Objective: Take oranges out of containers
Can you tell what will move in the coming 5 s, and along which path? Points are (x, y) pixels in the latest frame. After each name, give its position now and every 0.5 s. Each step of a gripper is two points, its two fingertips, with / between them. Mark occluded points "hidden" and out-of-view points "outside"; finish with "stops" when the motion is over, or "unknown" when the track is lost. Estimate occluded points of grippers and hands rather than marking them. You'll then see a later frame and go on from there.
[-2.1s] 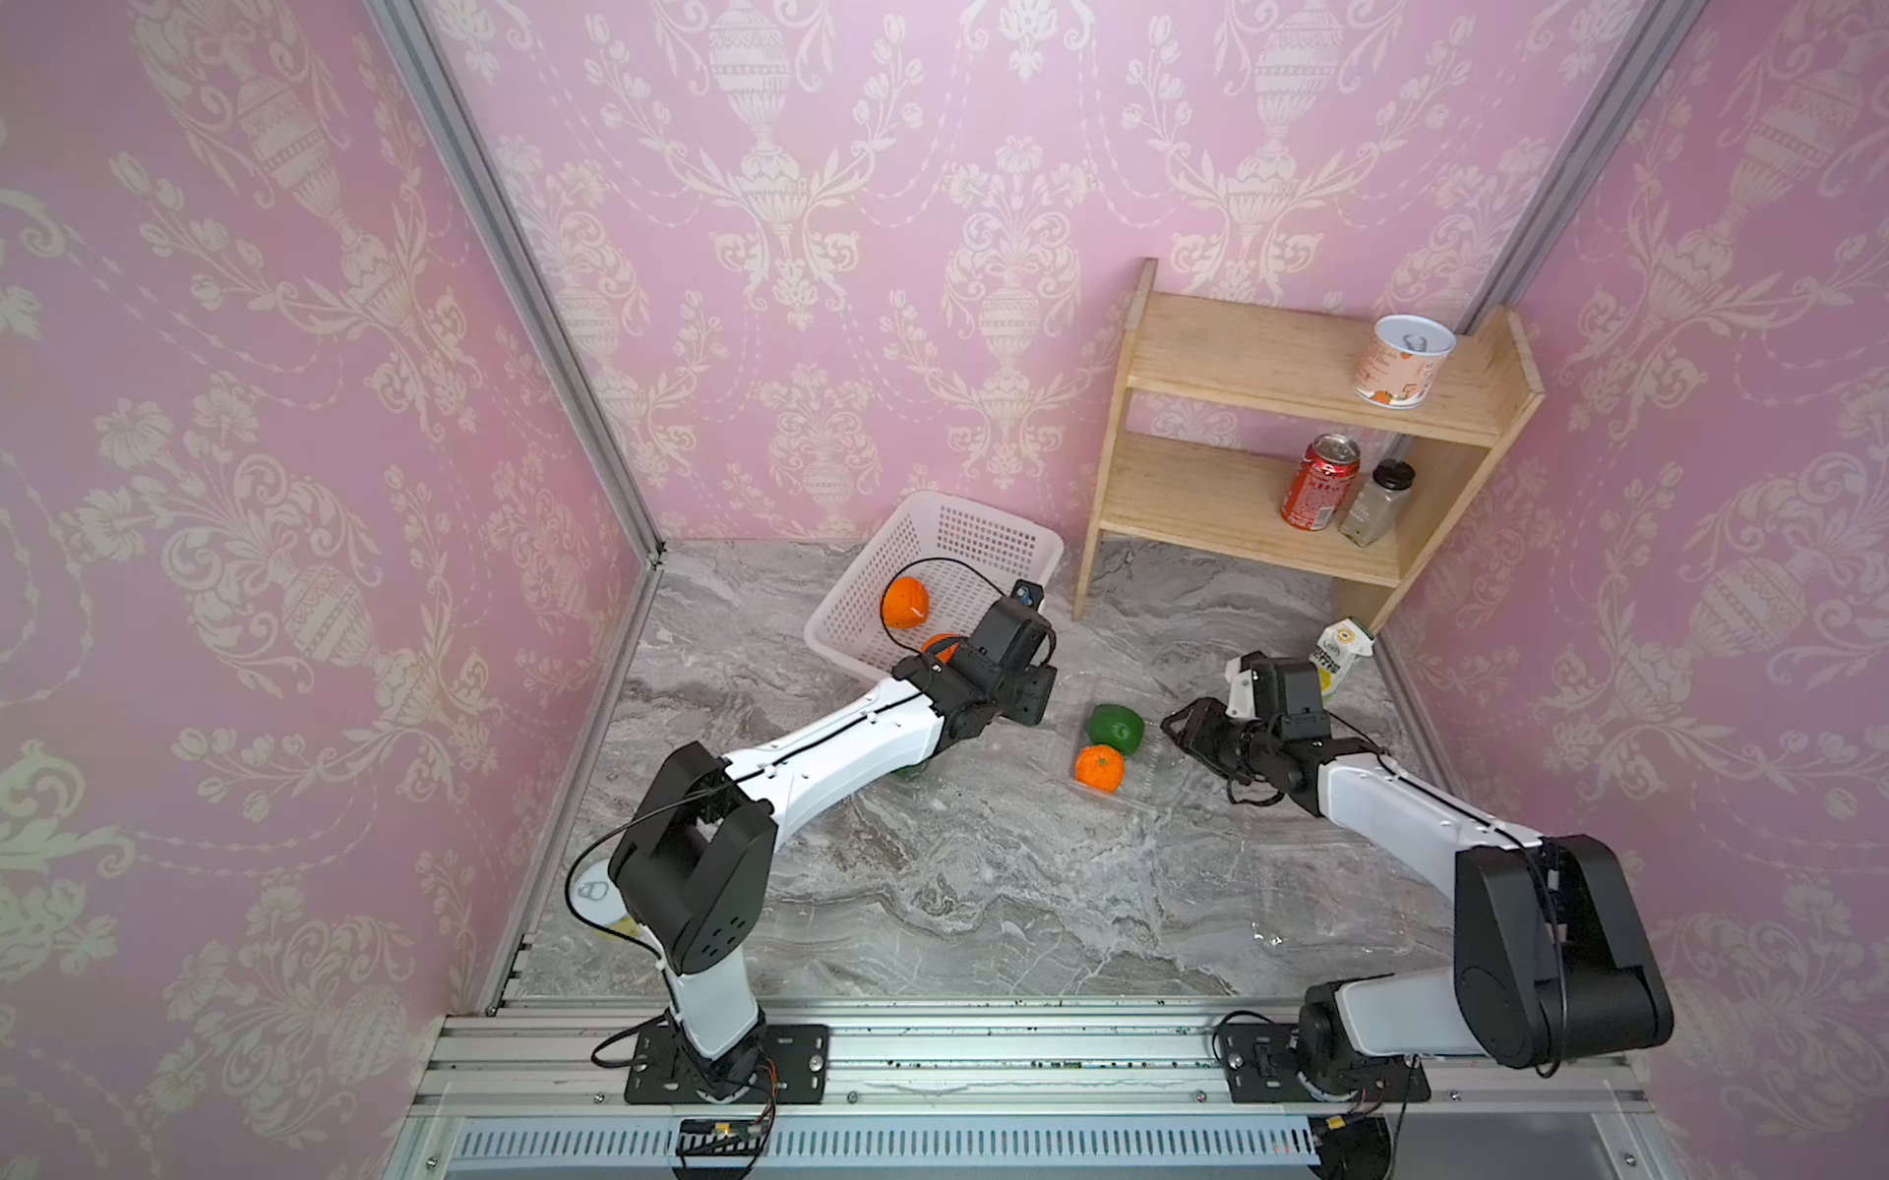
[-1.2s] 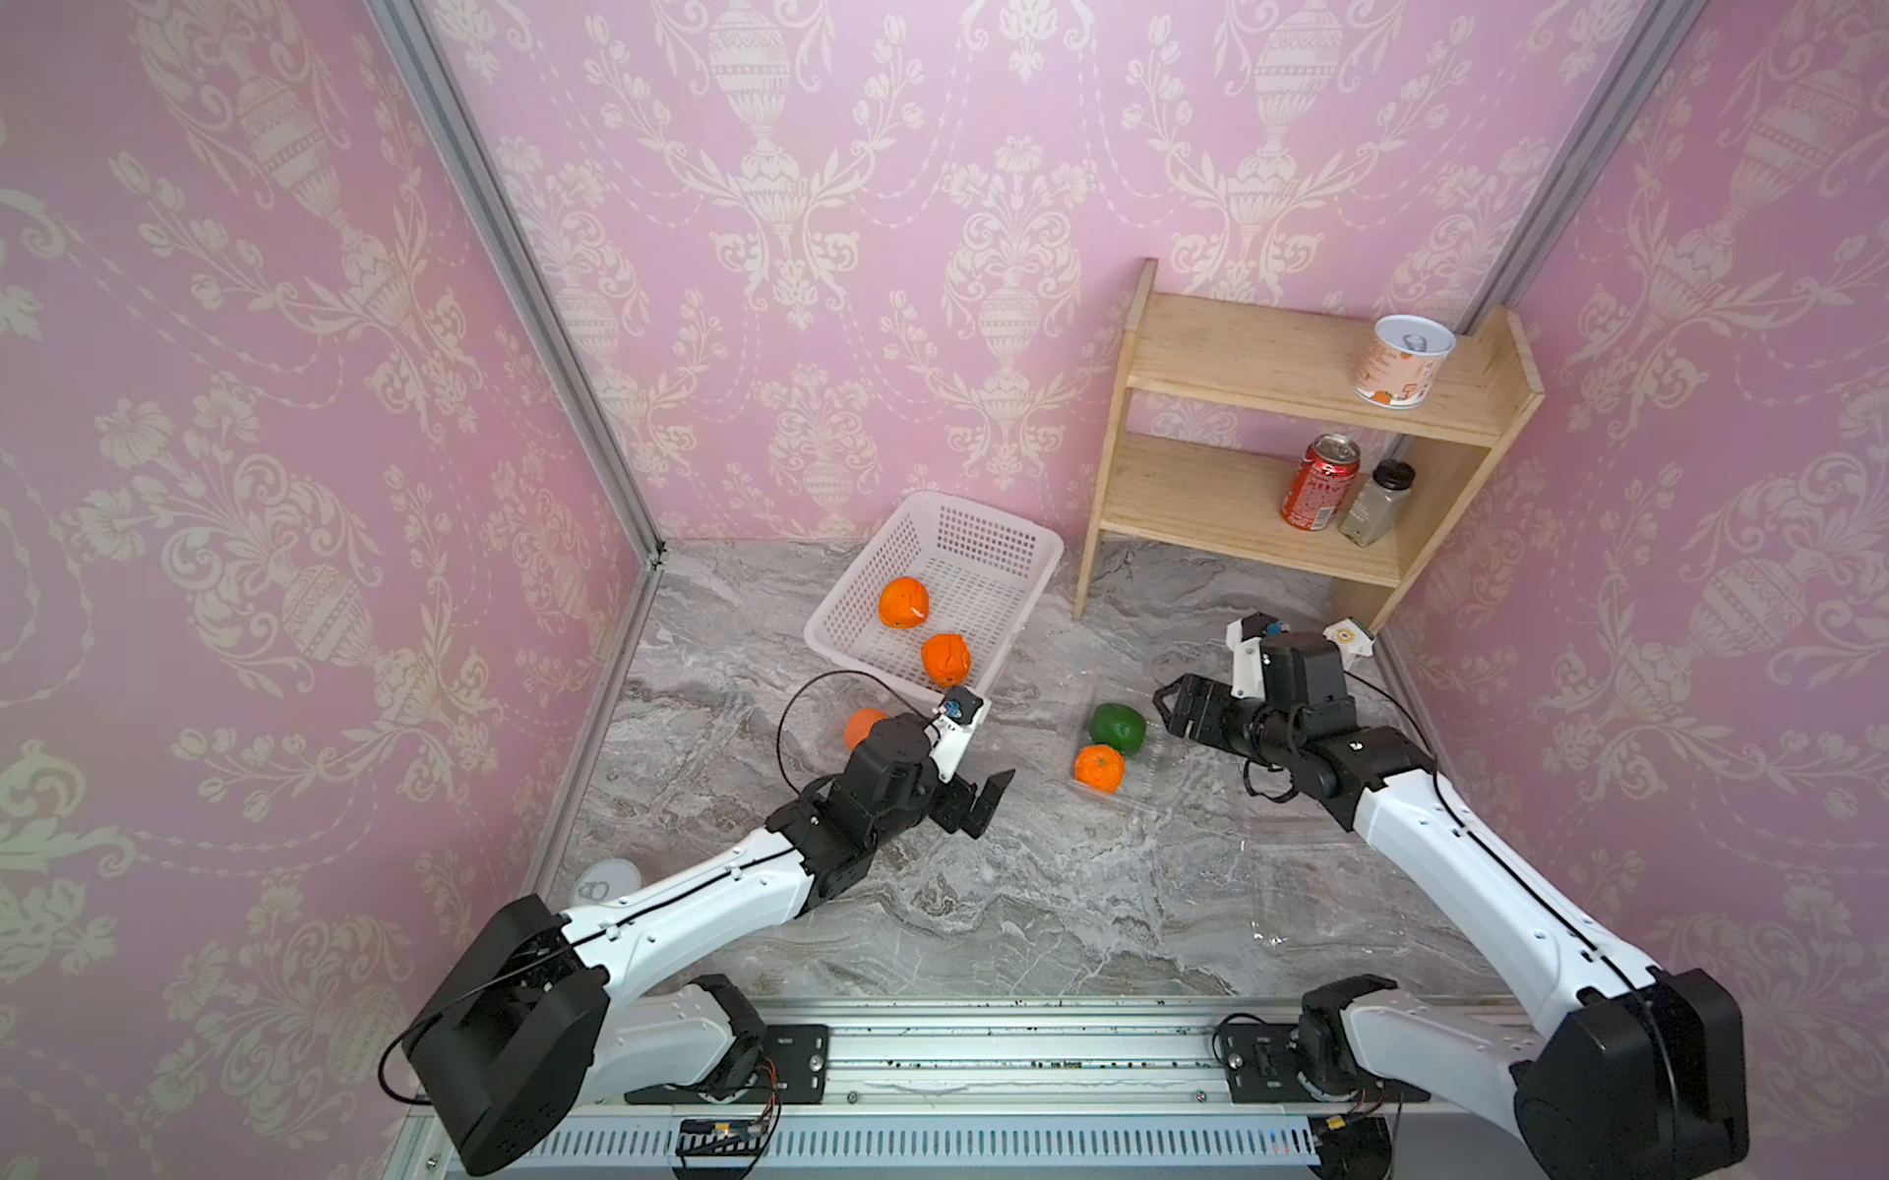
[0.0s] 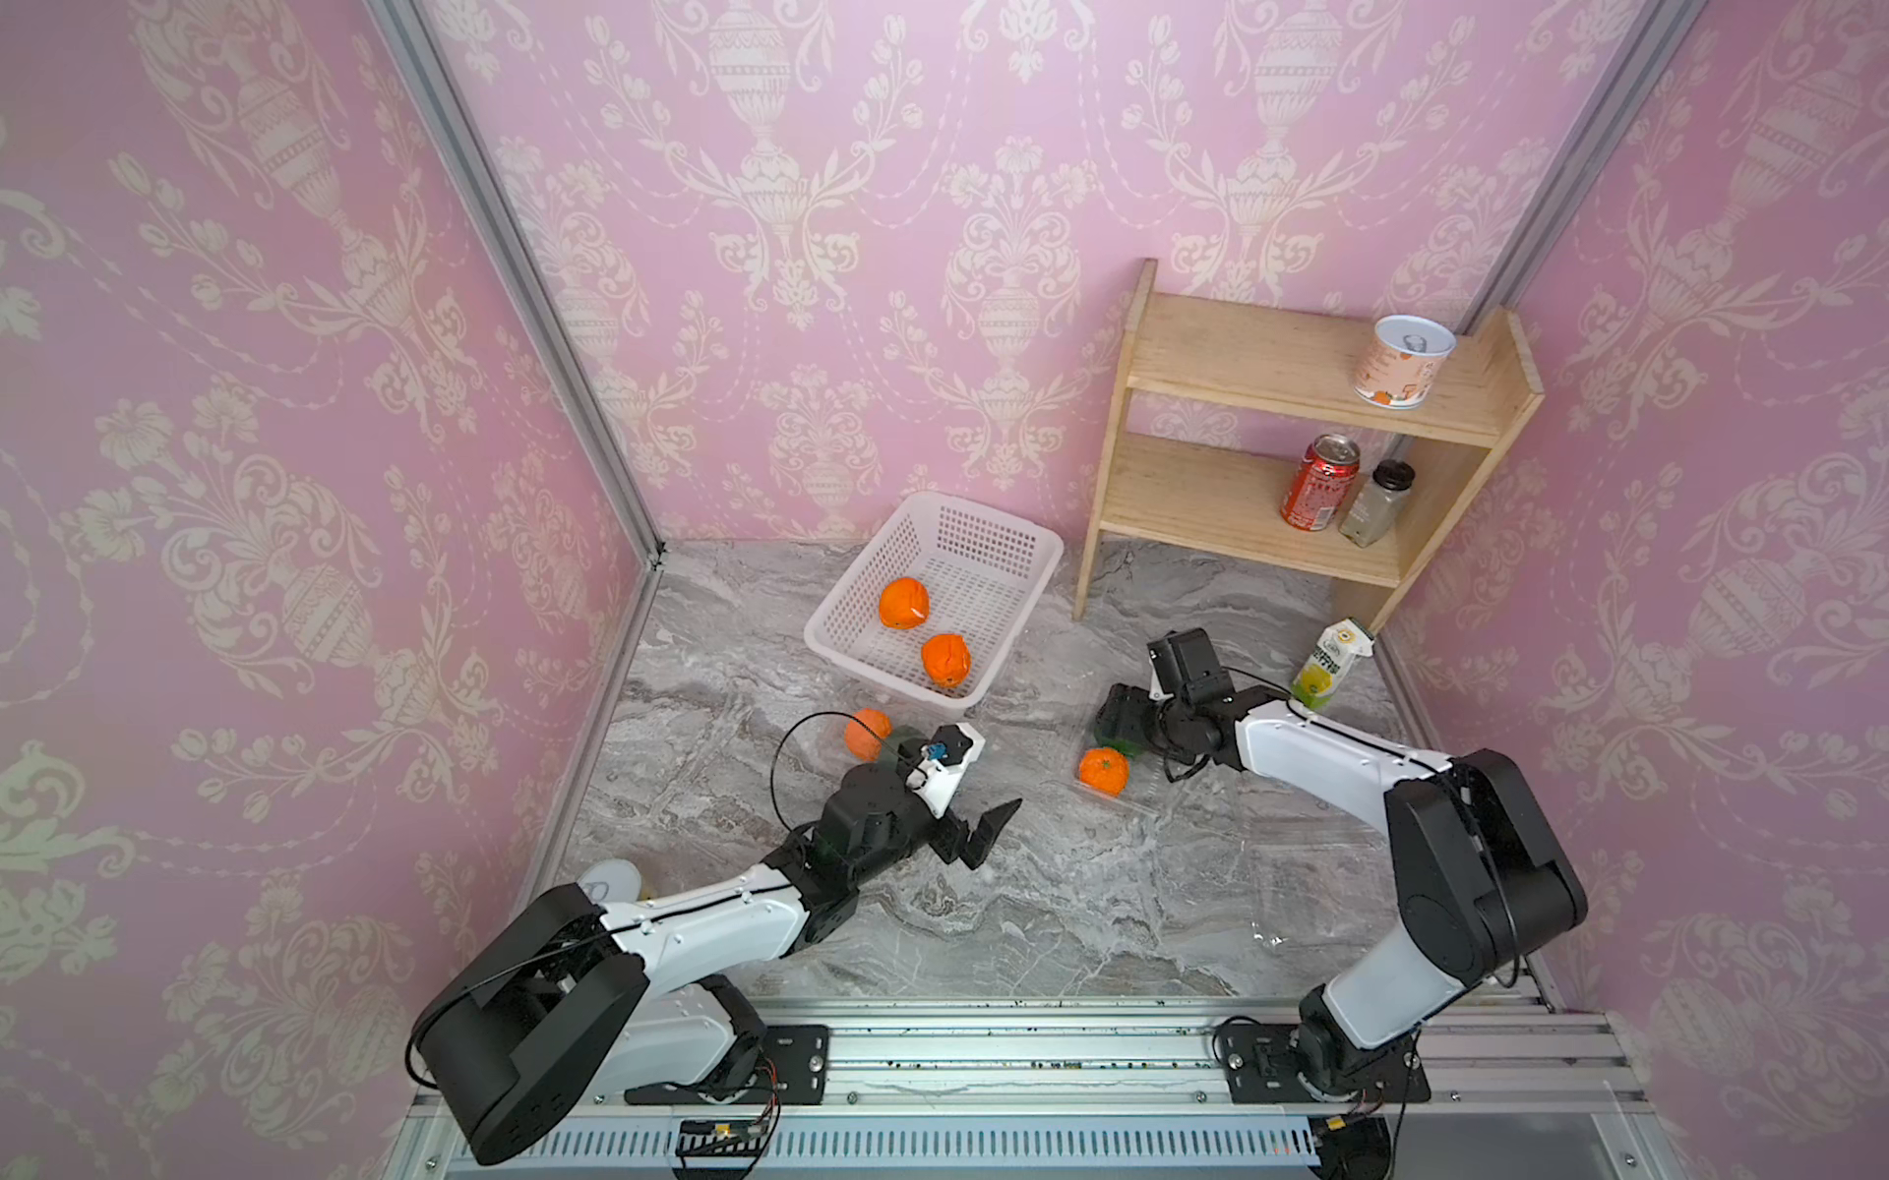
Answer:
green citrus fruit: (1116, 729) (1119, 726) (1110, 703) (1059, 630) (980, 610) (950, 614) (948, 614) (971, 621) stops
robot's left gripper: (963, 747)/(1019, 802) (963, 746)/(1019, 801) (941, 733)/(1002, 784) (909, 758)/(972, 806) (901, 754)/(966, 800) (898, 753)/(964, 798) (898, 754)/(964, 798) (897, 751)/(963, 796) (909, 758)/(972, 806) stops
robot's right gripper: (1099, 717)/(1150, 733) (1104, 720)/(1140, 732) (1106, 704)/(1141, 713) (1041, 616)/(1074, 624) (952, 597)/(982, 606) (932, 593)/(976, 604) (929, 593)/(983, 599) (1033, 646)/(1098, 644) (1104, 773)/(1169, 772) (1097, 776)/(1149, 777) (1087, 775)/(1133, 775)

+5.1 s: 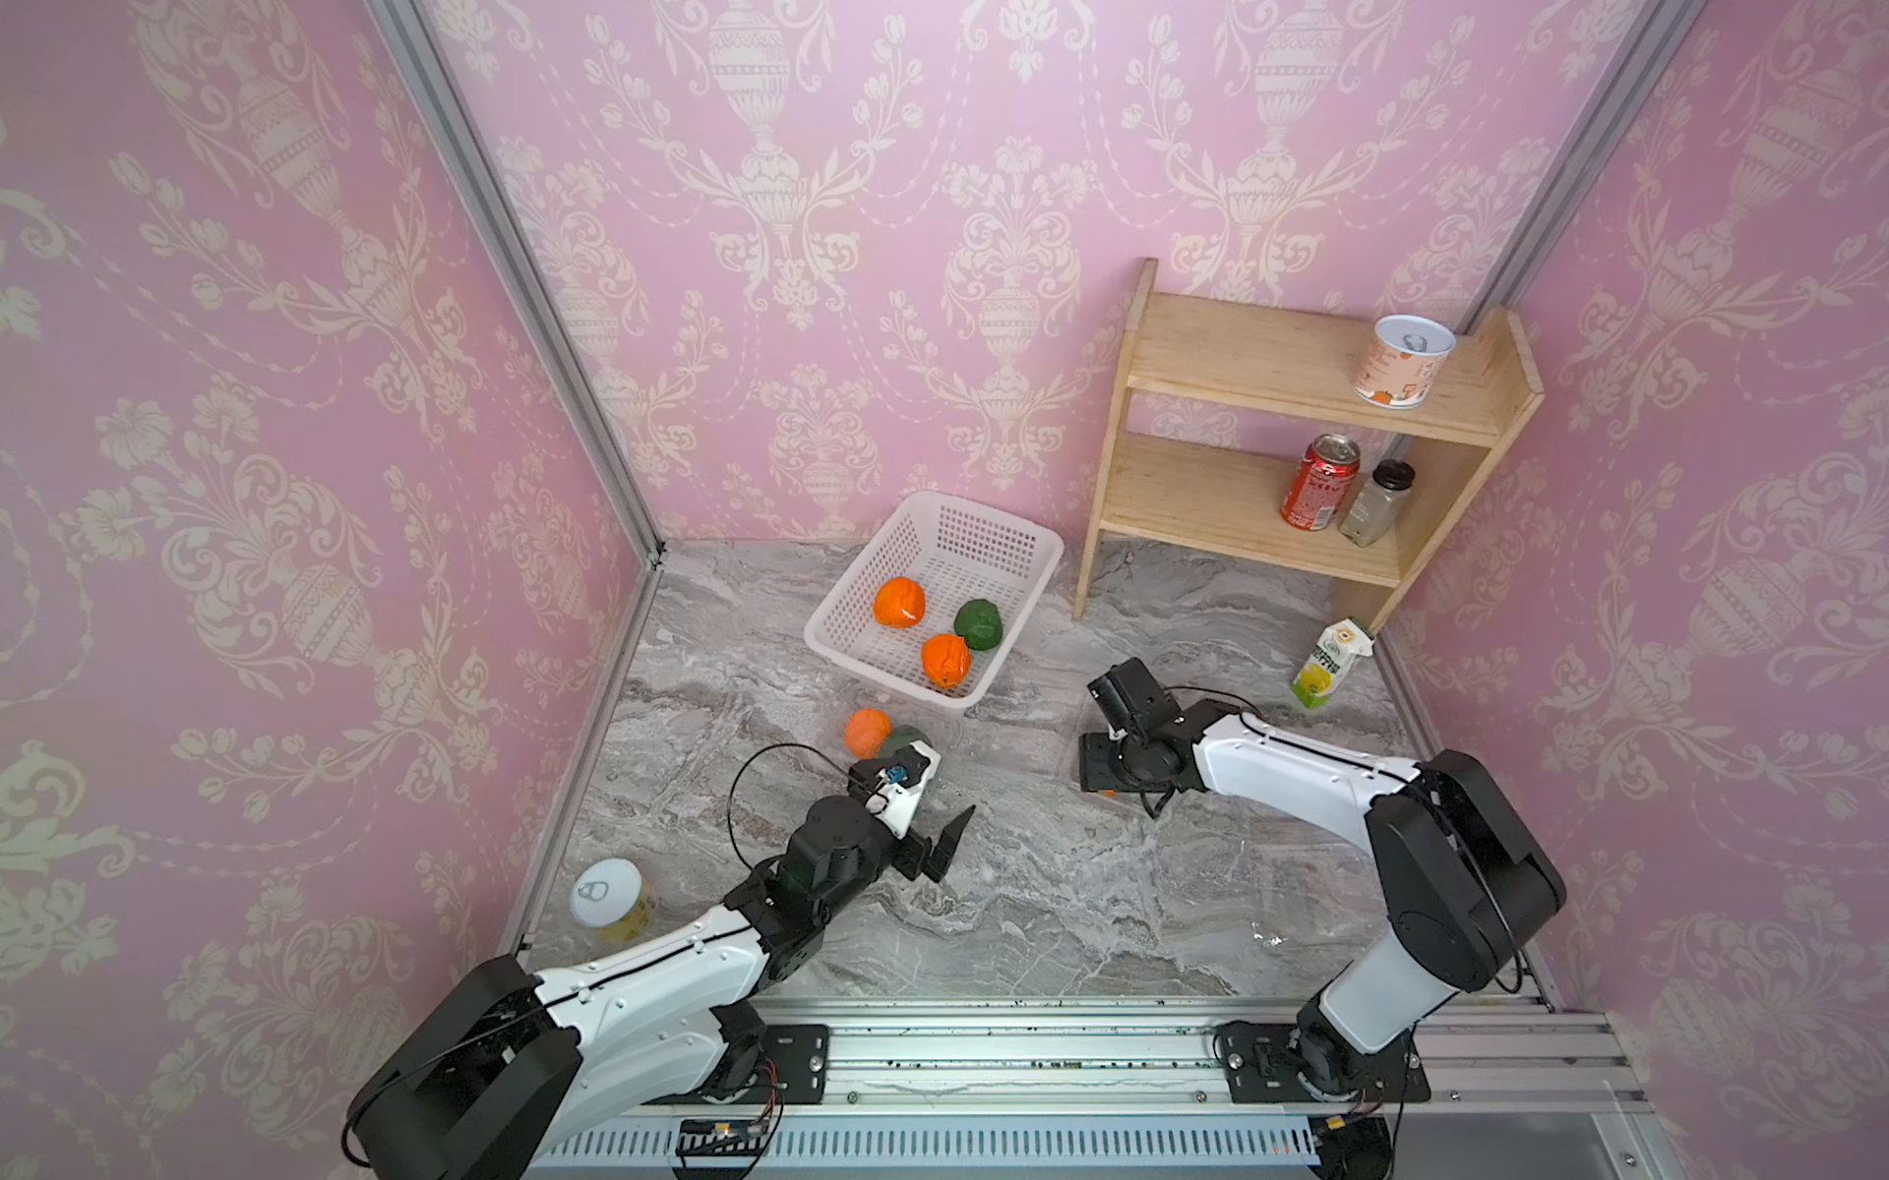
small orange: (1104, 770) (1102, 746) (1056, 691) (989, 622) (971, 656) stops
clear plastic clamshell container: (1113, 752) (1115, 741) (1116, 733) (1116, 726) (1116, 726) (1116, 726) (1116, 726) (1116, 726) (1113, 723) (1116, 631) (1124, 619)
robot's left gripper: (910, 761)/(971, 809) (909, 762)/(971, 810) (908, 762)/(970, 809) (908, 762)/(970, 809) (906, 761)/(969, 808) (905, 761)/(969, 807) (905, 761)/(969, 807) (905, 761)/(969, 807) (905, 762)/(969, 807) (894, 739)/(964, 777) (828, 718)/(910, 736)
robot's right gripper: (1083, 770)/(1128, 770) (1086, 755)/(1122, 756) (1053, 684)/(1087, 688) (977, 620)/(1006, 627) (942, 617)/(989, 626) (1023, 698)/(1077, 699) (1076, 778)/(1130, 777) (1081, 787)/(1120, 777) (1099, 757)/(1123, 755) (1091, 685)/(1144, 688) (1091, 737)/(1146, 741)

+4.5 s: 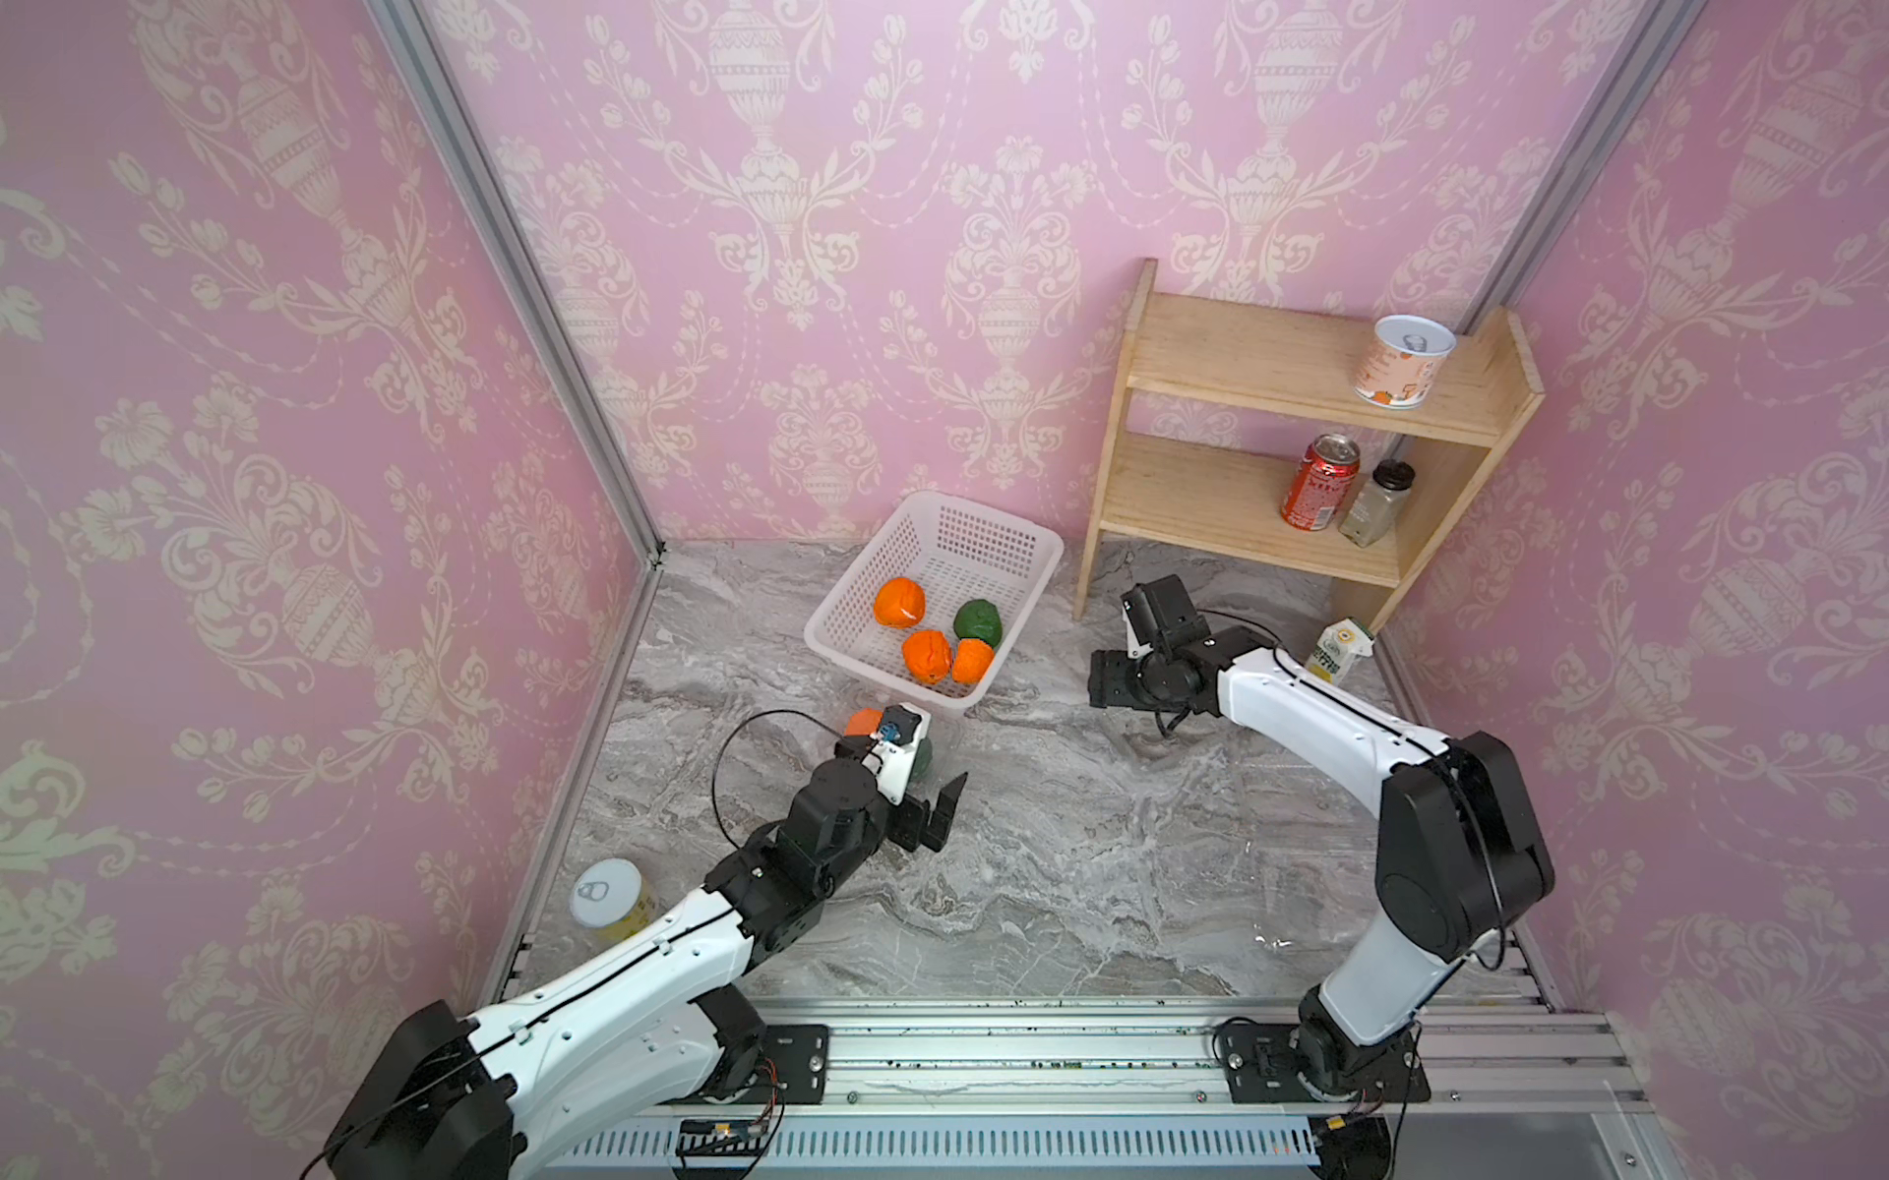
clear plastic clamshell container: (888, 743) (888, 743) (898, 747) (914, 753) (972, 773) (1028, 788) (1054, 791) stops
orange: (868, 732) (868, 732) hidden hidden (952, 765) (1011, 770) (1039, 769) (1039, 767) (1039, 767) (1027, 776) (1045, 775)
green citrus fruit: (906, 752) (906, 752) (917, 756) (934, 762) (991, 783) (1042, 801) (1066, 805) (1066, 805) (1063, 805) (1060, 808) (1074, 812)
robot's left gripper: (894, 739)/(964, 777) (828, 718)/(910, 736) (794, 717)/(869, 715) (830, 721)/(900, 718) (929, 732)/(998, 745) (1015, 714)/(1082, 734) (1023, 707)/(1092, 734) (884, 731)/(964, 750) (828, 795)/(908, 806) (876, 780)/(952, 793) (916, 755)/(989, 774)
robot's right gripper: (1091, 685)/(1144, 688) (1091, 737)/(1146, 741) (1092, 793)/(1143, 799) (1099, 814)/(1149, 822) (1111, 817)/(1162, 825) (1127, 824)/(1182, 833) (1138, 833)/(1196, 842) (1112, 824)/(1169, 829) (1072, 790)/(1128, 792) (1073, 780)/(1126, 780) (1089, 793)/(1142, 796)

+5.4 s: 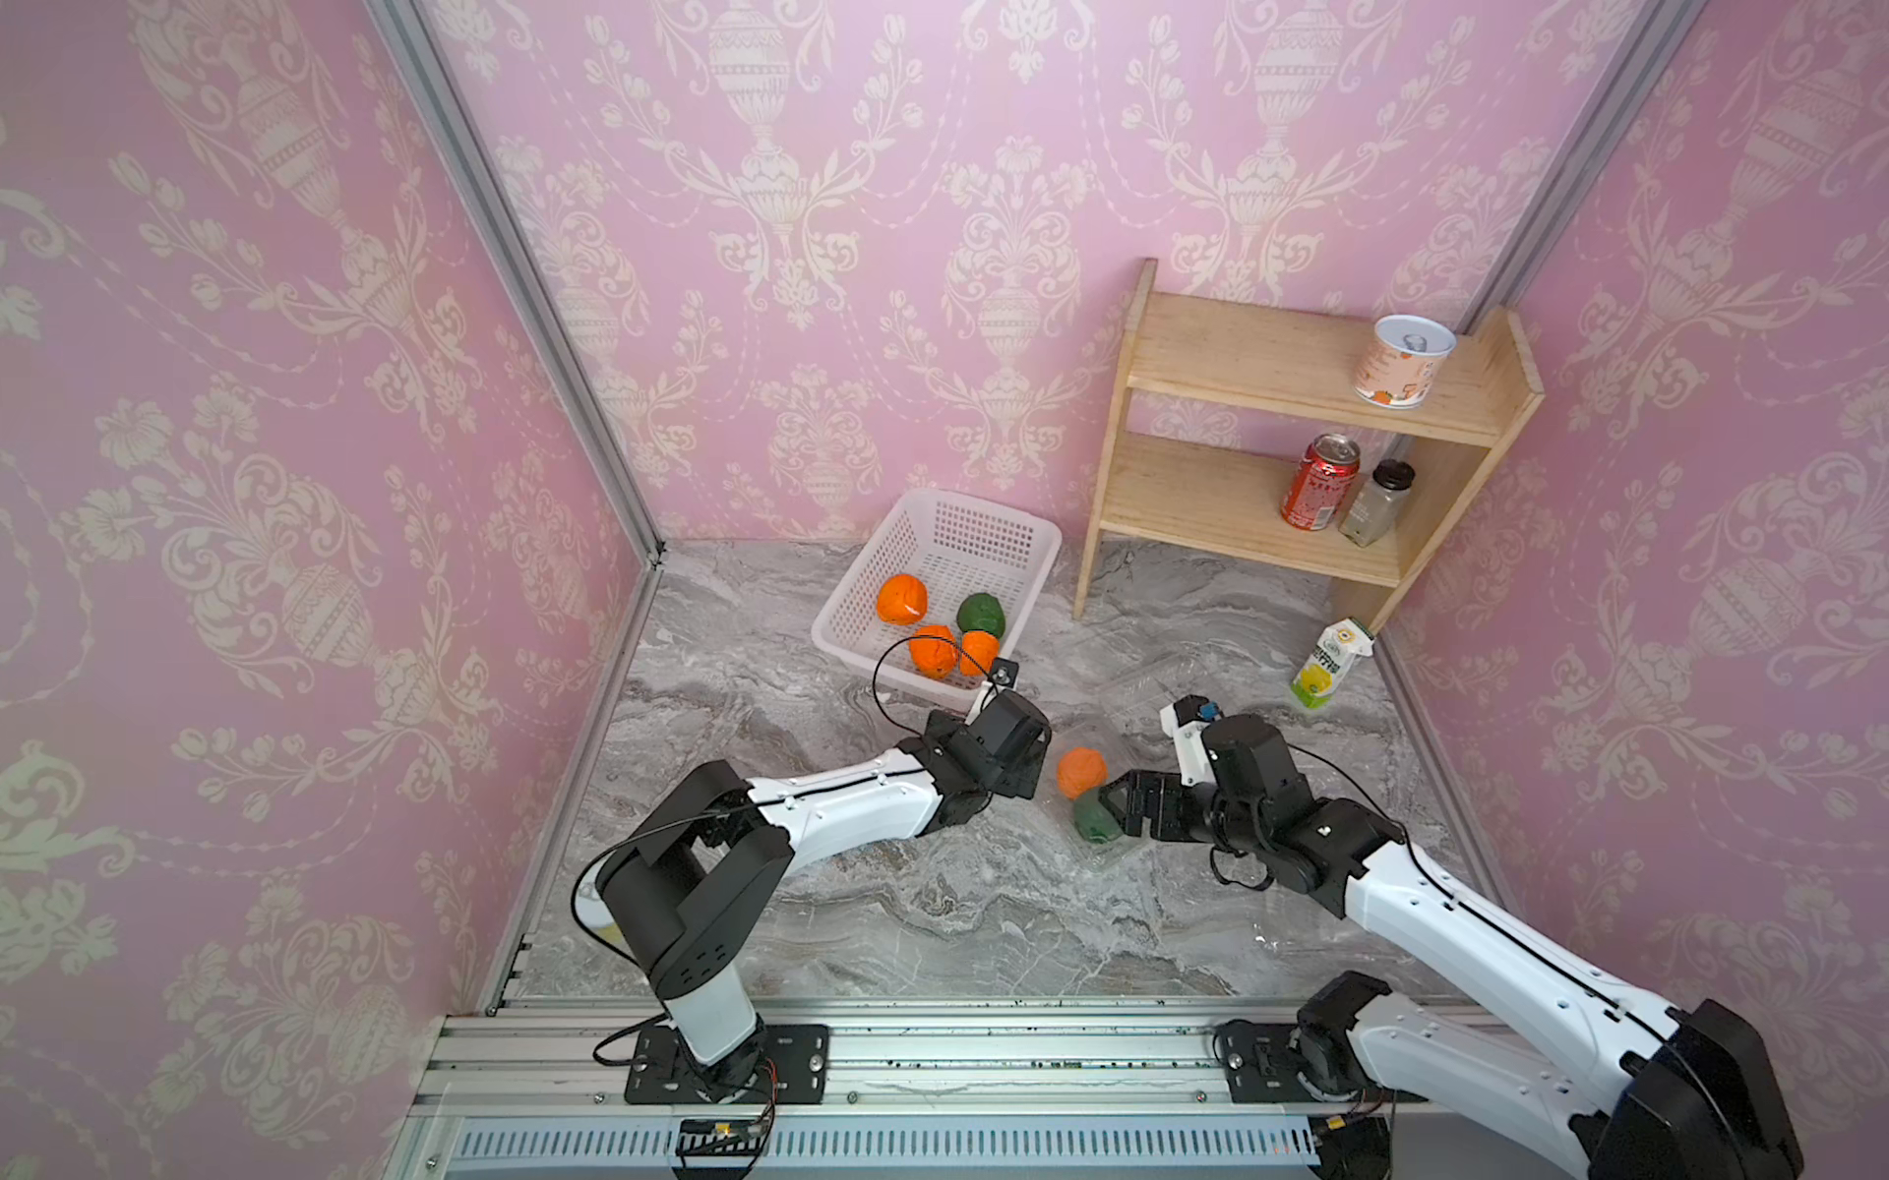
robot's left gripper: (954, 729)/(1025, 750) (963, 707)/(1036, 730) (911, 776)/(982, 804) (951, 759)/(1019, 787) (1000, 711)/(1068, 742) (970, 723)/(1037, 757) (963, 776)/(1022, 801) (986, 786)/(1043, 803) (999, 792)/(1053, 807) stops
robot's right gripper: (1101, 795)/(1156, 798) (1120, 804)/(1180, 808) (1149, 780)/(1212, 785) (1129, 784)/(1188, 788) (1127, 789)/(1185, 793) (1133, 785)/(1195, 791) (1141, 796)/(1201, 806) (1131, 792)/(1184, 804) (1106, 802)/(1157, 812) stops

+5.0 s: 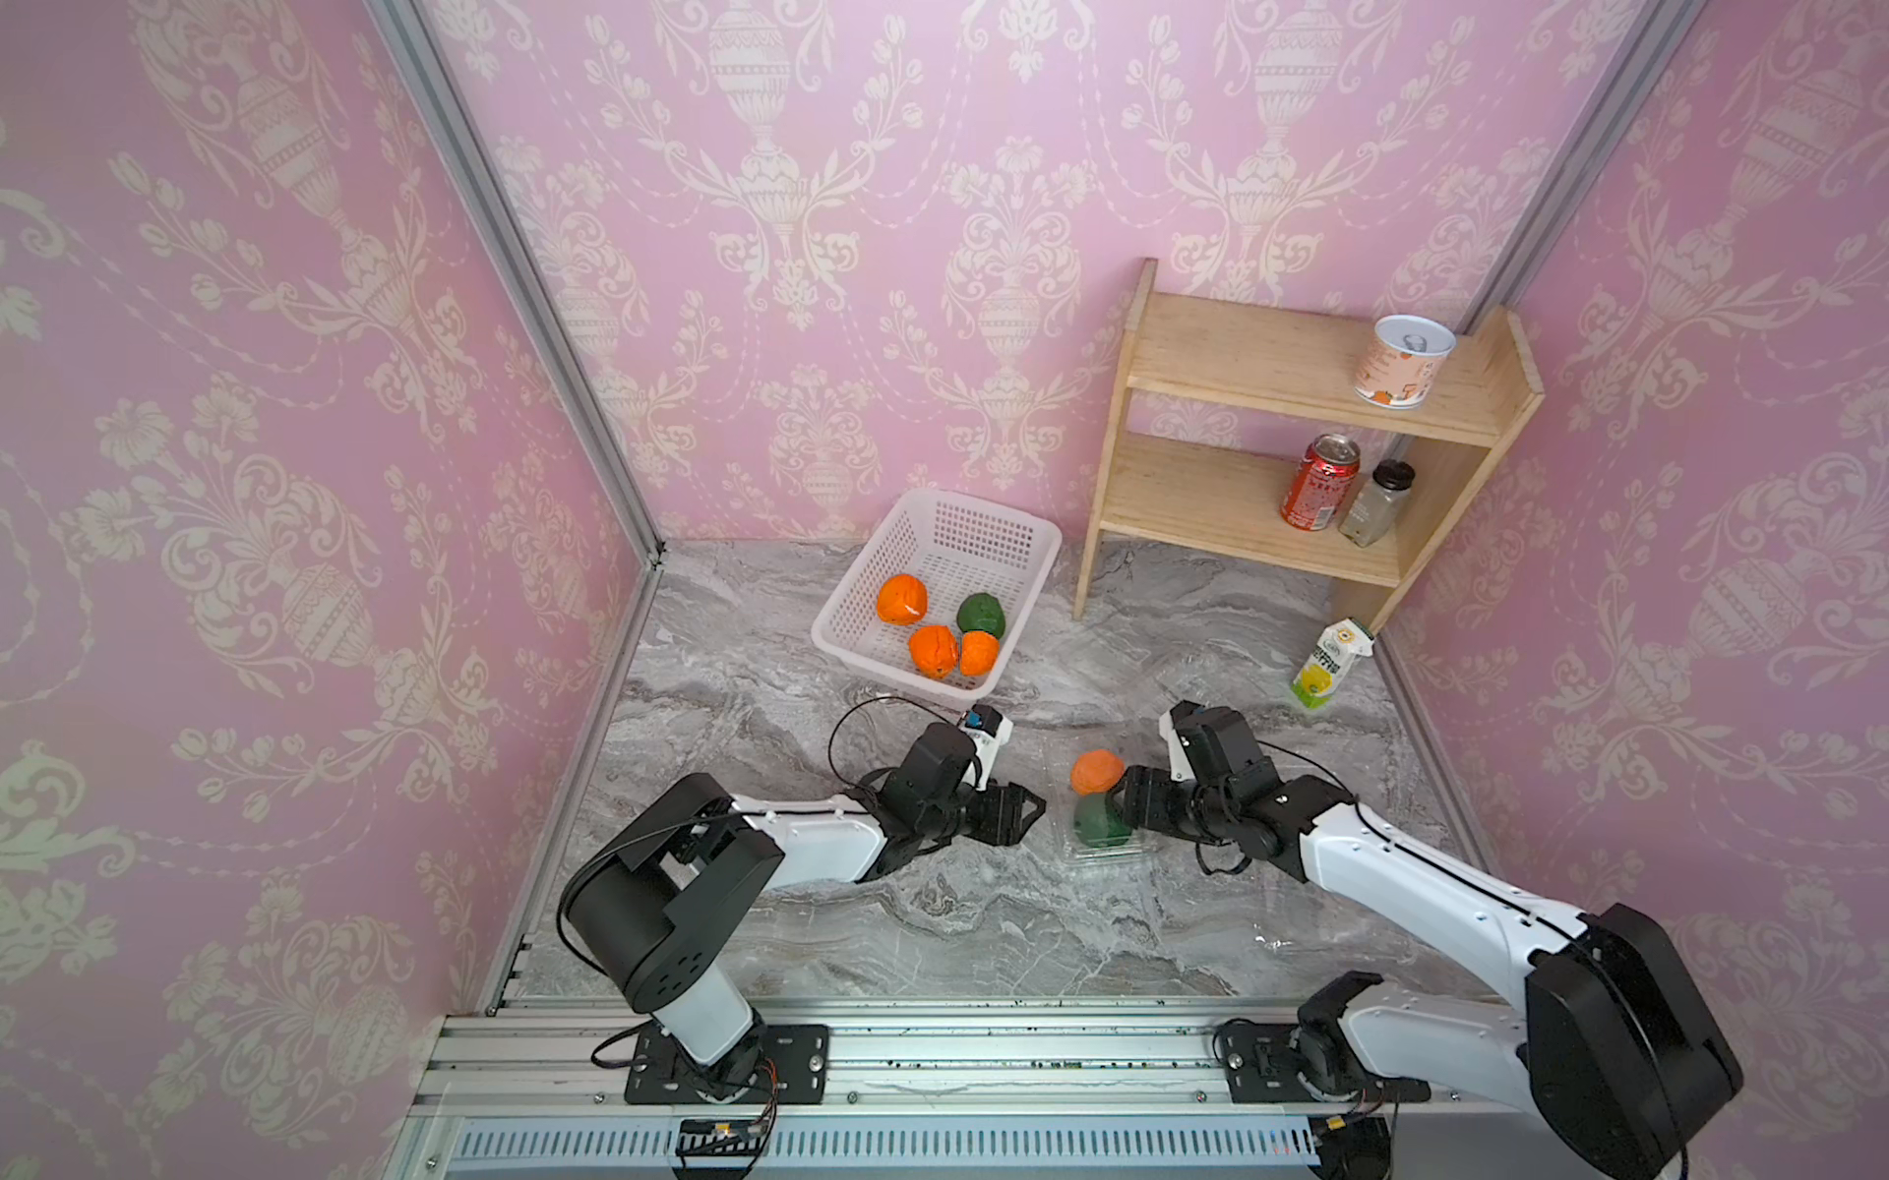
robot's left gripper: (1007, 797)/(1044, 807) (1010, 799)/(1046, 808) (1011, 800)/(1047, 809) (1013, 800)/(1048, 808) (1014, 803)/(1050, 810) (1026, 806)/(1061, 811) (1045, 798)/(1050, 798) (1041, 798)/(1043, 798) (1029, 794)/(1031, 794) stops
robot's right gripper: (1108, 797)/(1157, 808) (1104, 796)/(1152, 807) (1100, 795)/(1148, 805) (1099, 793)/(1147, 803) (1099, 791)/(1147, 800) (1098, 792)/(1146, 800) (1093, 792)/(1141, 799) (1091, 790)/(1141, 797) (1108, 748)/(1166, 754) (1051, 776)/(1106, 772) (1022, 777)/(1076, 771)

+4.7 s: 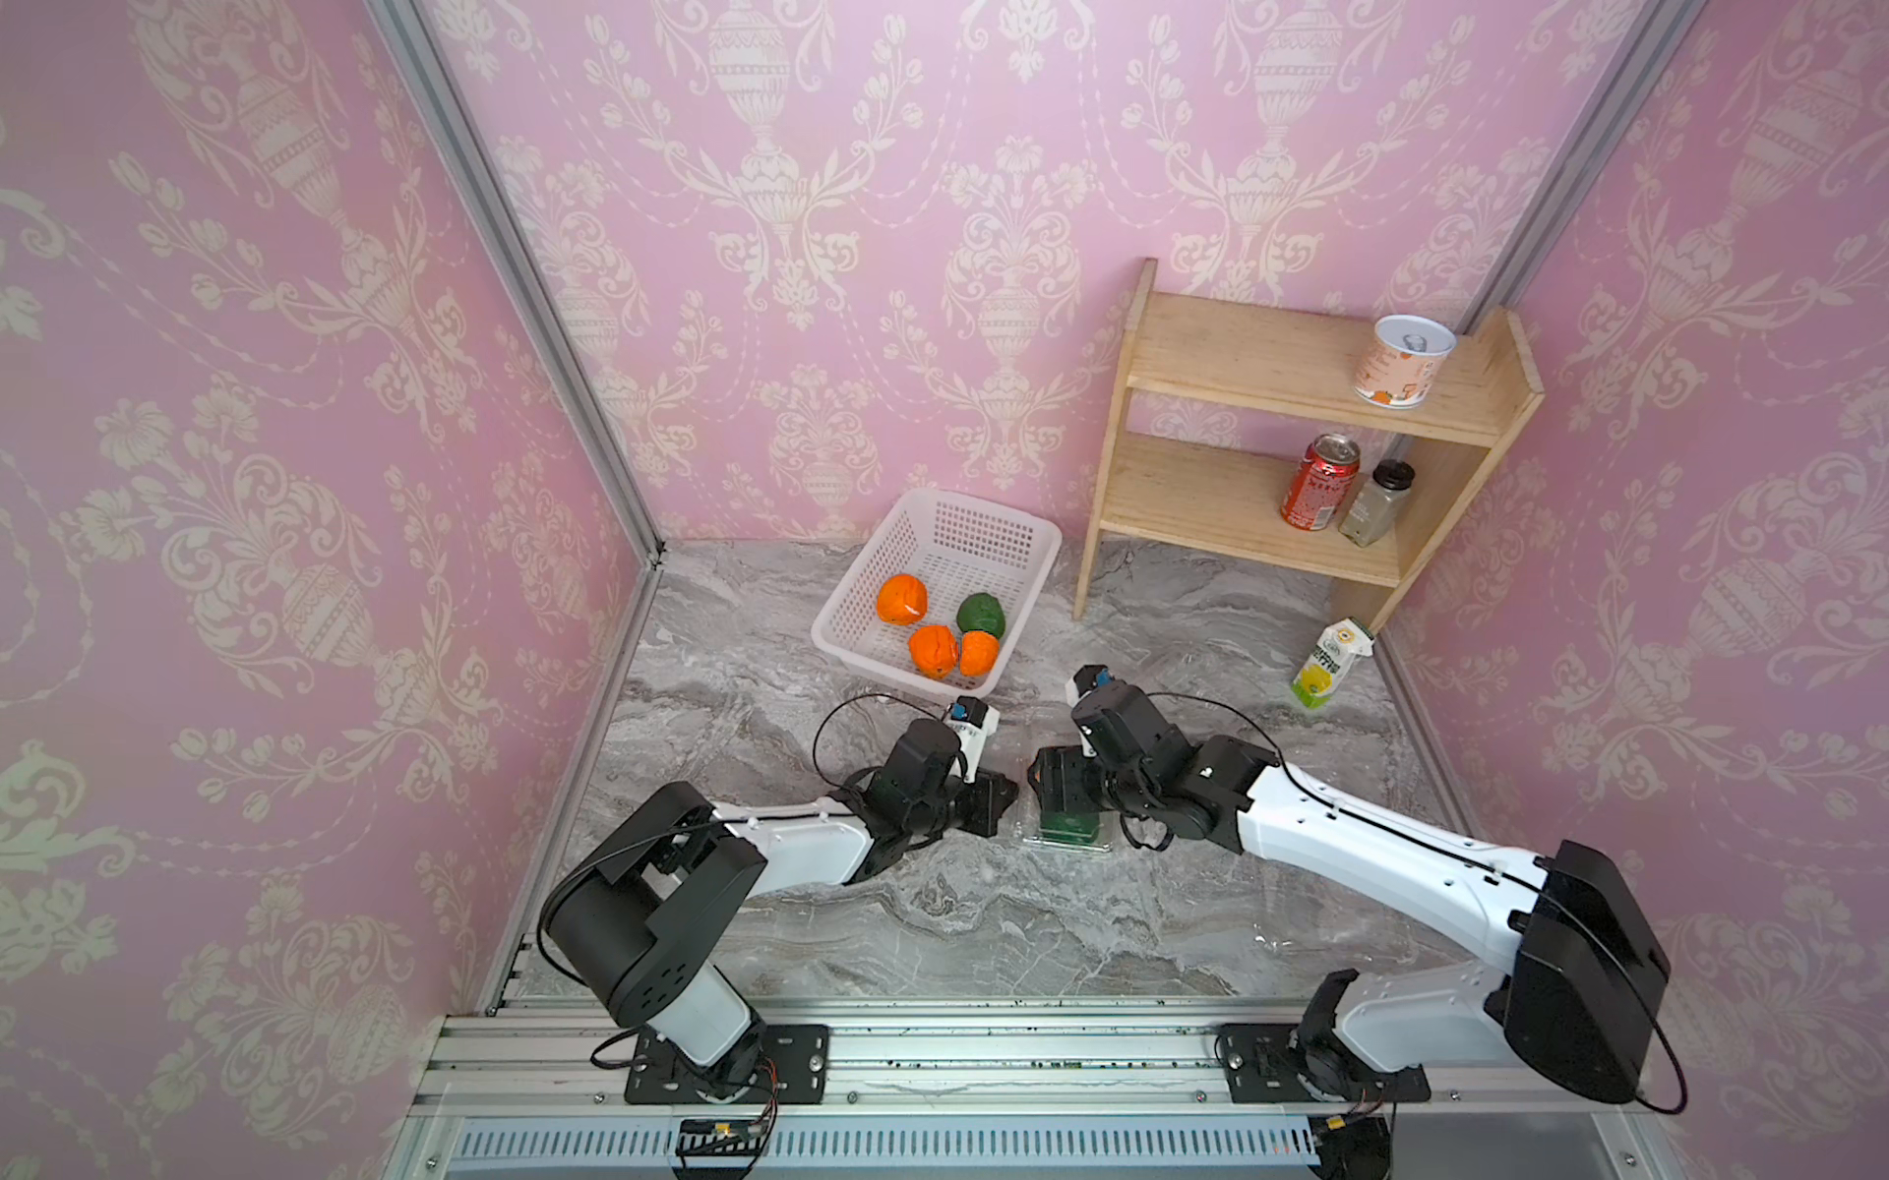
clear plastic clamshell container: (1066, 796) (1063, 796) (1051, 794) (1047, 792) (1043, 790) (1040, 788) (1037, 782) (1034, 774) stops
green citrus fruit: (1068, 820) (1066, 820) (1057, 814) (1057, 812) (1055, 811) (1052, 809) (1050, 800) stops
robot's left gripper: (1017, 791)/(1019, 791) (1016, 791)/(1017, 791) (1010, 791)/(1012, 791) (998, 787)/(1000, 788) (999, 786)/(1000, 787) (994, 793)/(995, 793) (988, 779)/(989, 779) stops
robot's right gripper: (1031, 774)/(1085, 769) (1022, 774)/(1075, 769) (1001, 777)/(1047, 768) (1001, 769)/(1019, 766) (992, 769)/(1021, 764) (1000, 769)/(1001, 768) (1008, 763)/(1008, 763) (1026, 751)/(1026, 751) (986, 774)/(1026, 767) (987, 765)/(1019, 756) (1003, 762)/(1003, 762)

